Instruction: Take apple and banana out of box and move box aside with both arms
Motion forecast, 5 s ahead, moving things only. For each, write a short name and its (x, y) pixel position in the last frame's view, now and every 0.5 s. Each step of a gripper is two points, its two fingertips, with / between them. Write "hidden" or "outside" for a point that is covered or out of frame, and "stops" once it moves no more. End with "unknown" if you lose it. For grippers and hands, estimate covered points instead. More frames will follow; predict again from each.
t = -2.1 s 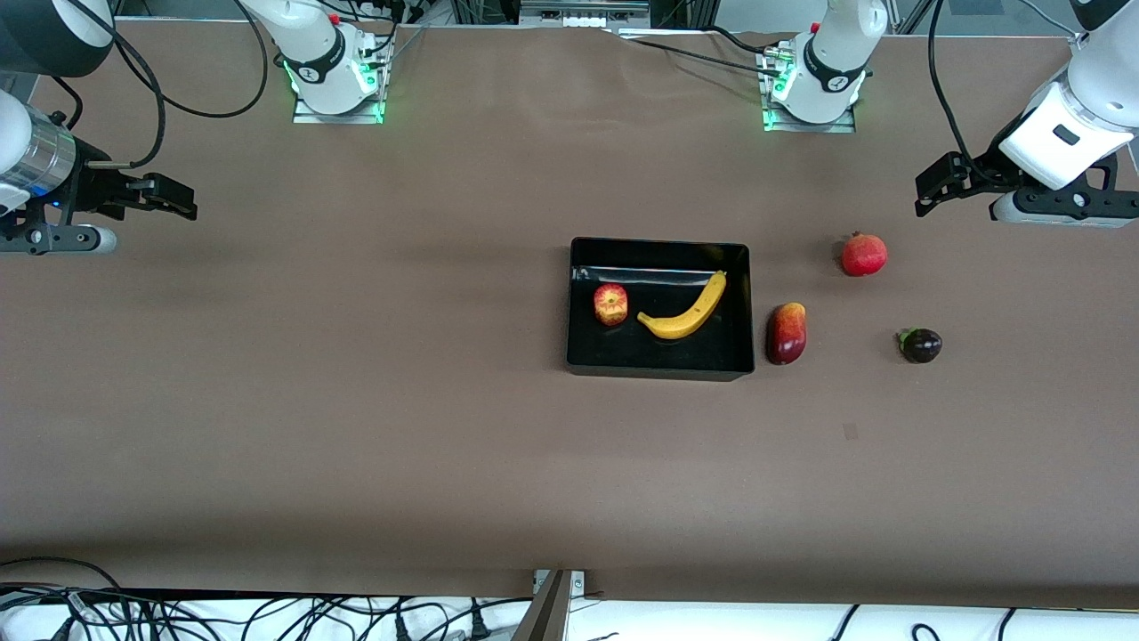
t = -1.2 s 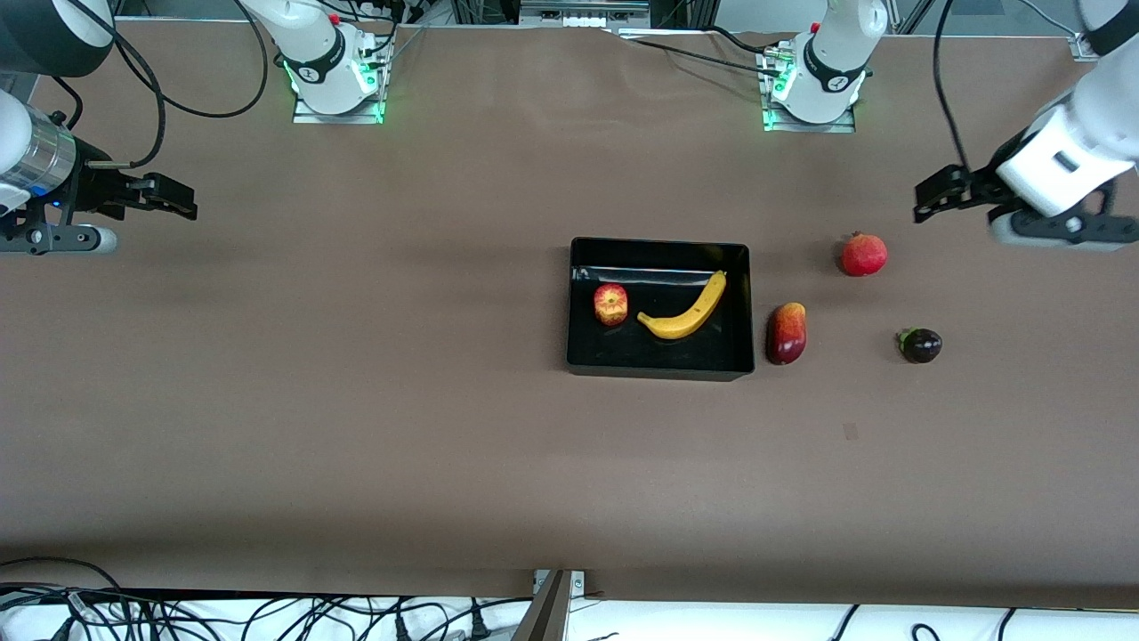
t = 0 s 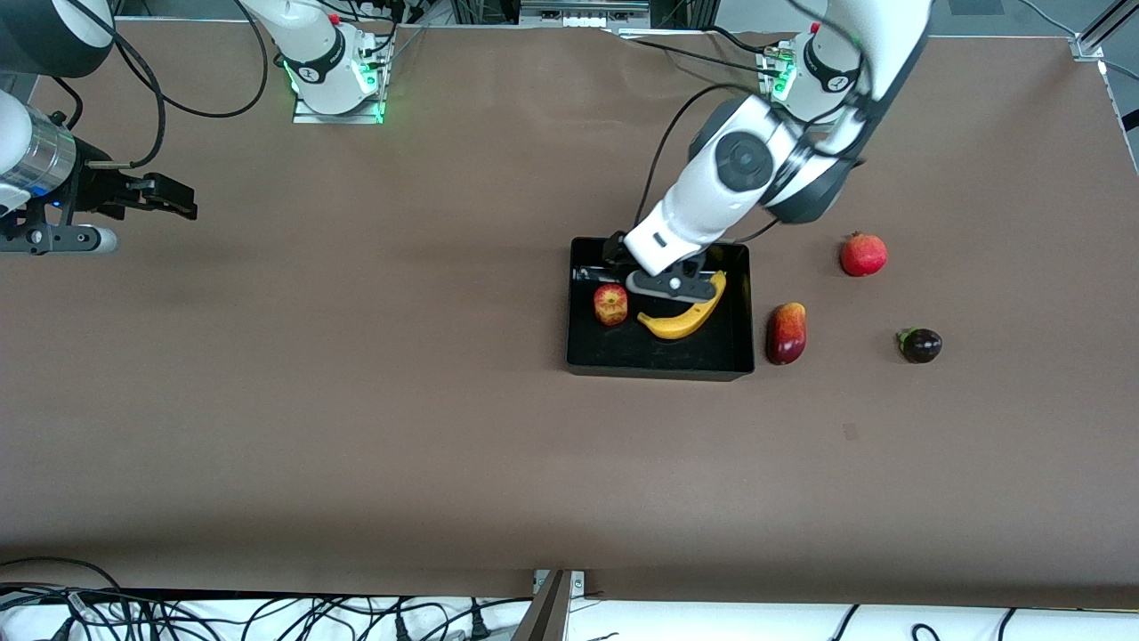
red-yellow apple: (610, 304) (610, 304) (610, 304) hidden hidden hidden hidden (822, 300) (850, 316) stops
robot's left gripper: (614, 266)/(663, 274) (594, 294)/(640, 301) (591, 302)/(635, 309) (594, 304)/(628, 309) (596, 304)/(626, 311) (619, 306)/(651, 312) (706, 280)/(744, 286) (805, 288)/(839, 299) (837, 308)/(867, 322) (825, 308)/(857, 322) (825, 294)/(869, 316)

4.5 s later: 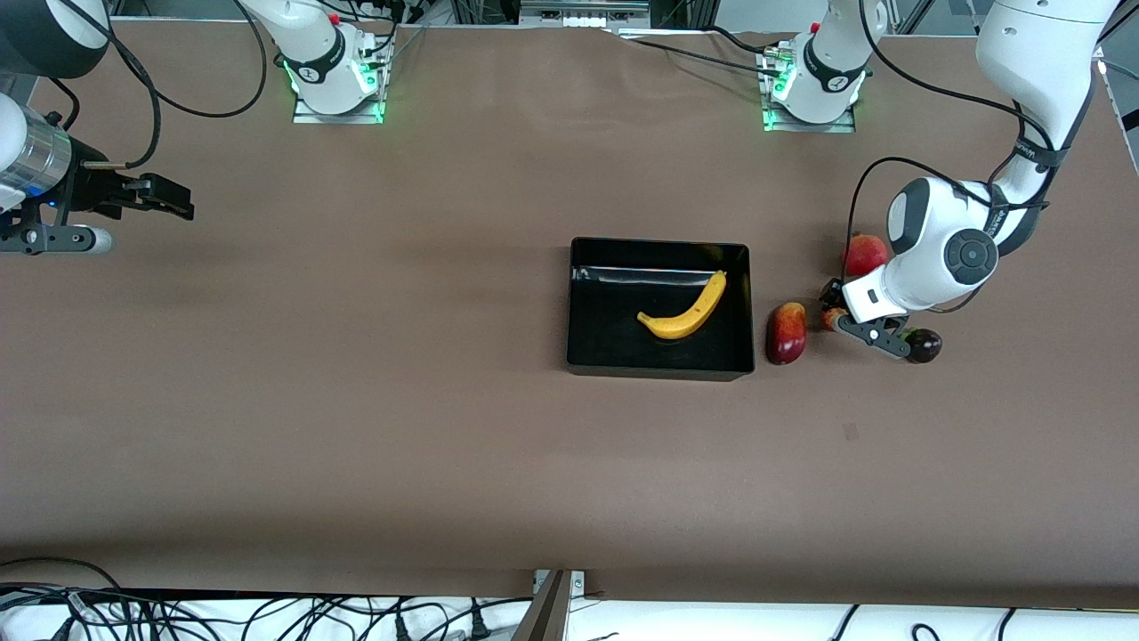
yellow banana: (687, 313) (687, 313) (687, 313) (687, 313) (687, 313) (687, 313) (687, 313) (687, 314) (690, 316) (693, 319) (721, 329)
robot's left gripper: (826, 308)/(856, 322) (826, 295)/(870, 317) (732, 258)/(780, 281) (675, 273)/(716, 301) (672, 288)/(712, 314) (676, 296)/(713, 323) (667, 294)/(702, 321) (668, 297)/(702, 323) (677, 306)/(687, 314) (685, 319)/(685, 319) (717, 303)/(717, 303)
robot's right gripper: (122, 213)/(188, 213) (122, 213)/(188, 213) (122, 213)/(188, 213) (122, 213)/(188, 213) (122, 213)/(188, 213) (122, 213)/(188, 213) (122, 212)/(188, 213) (123, 213)/(189, 214) (128, 214)/(193, 215) (134, 213)/(198, 214) (151, 213)/(215, 211)

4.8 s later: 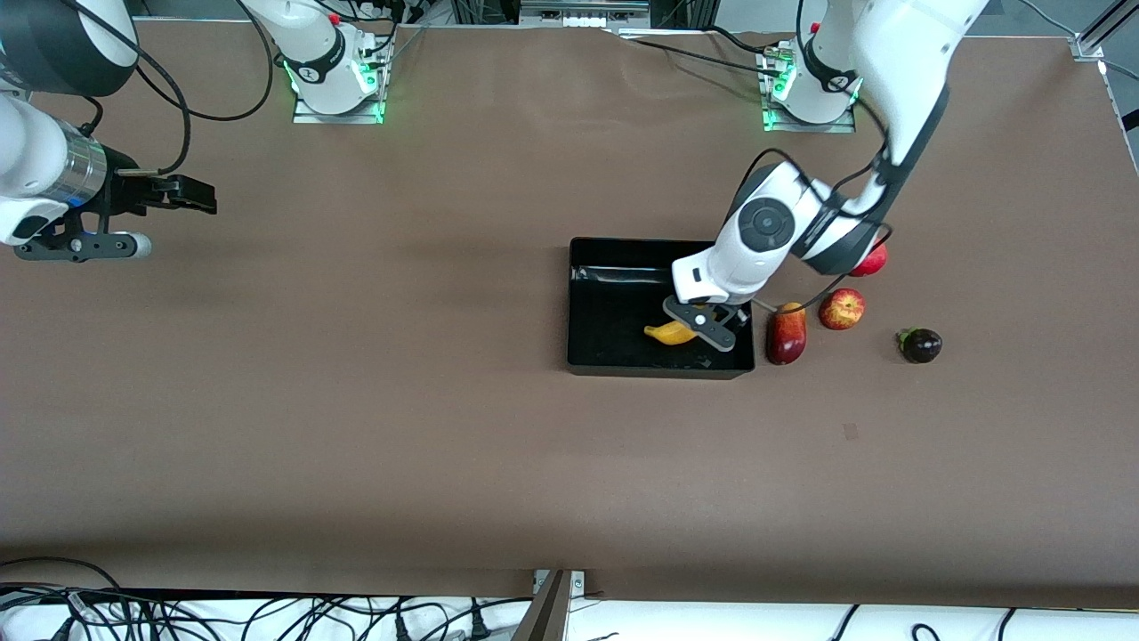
yellow banana: (694, 320) (759, 340) (824, 360) (864, 377) (869, 390) (880, 403) (857, 408) stops
black box: (660, 308) (660, 308) (660, 308) (660, 308) (662, 307) (664, 306) (576, 318) (418, 331) (312, 330) (321, 328) (326, 328)
robot's left gripper: (702, 317)/(702, 317) (760, 298)/(760, 298) (860, 351)/(860, 351) (870, 386)/(870, 386) (866, 385)/(879, 399) (882, 381)/(920, 420) (915, 344)/(960, 383) (970, 260)/(1038, 290) (978, 188)/(1055, 204) (985, 177)/(1059, 190) (981, 174)/(1053, 186)
robot's right gripper: (146, 209)/(211, 208) (202, 240)/(261, 234) (372, 305)/(427, 301) (505, 288)/(557, 285) (558, 292)/(594, 289) (572, 293)/(575, 293) (501, 297)/(503, 297) (303, 315)/(305, 315) (222, 311)/(224, 311) (217, 300)/(236, 300) (108, 270)/(167, 269)

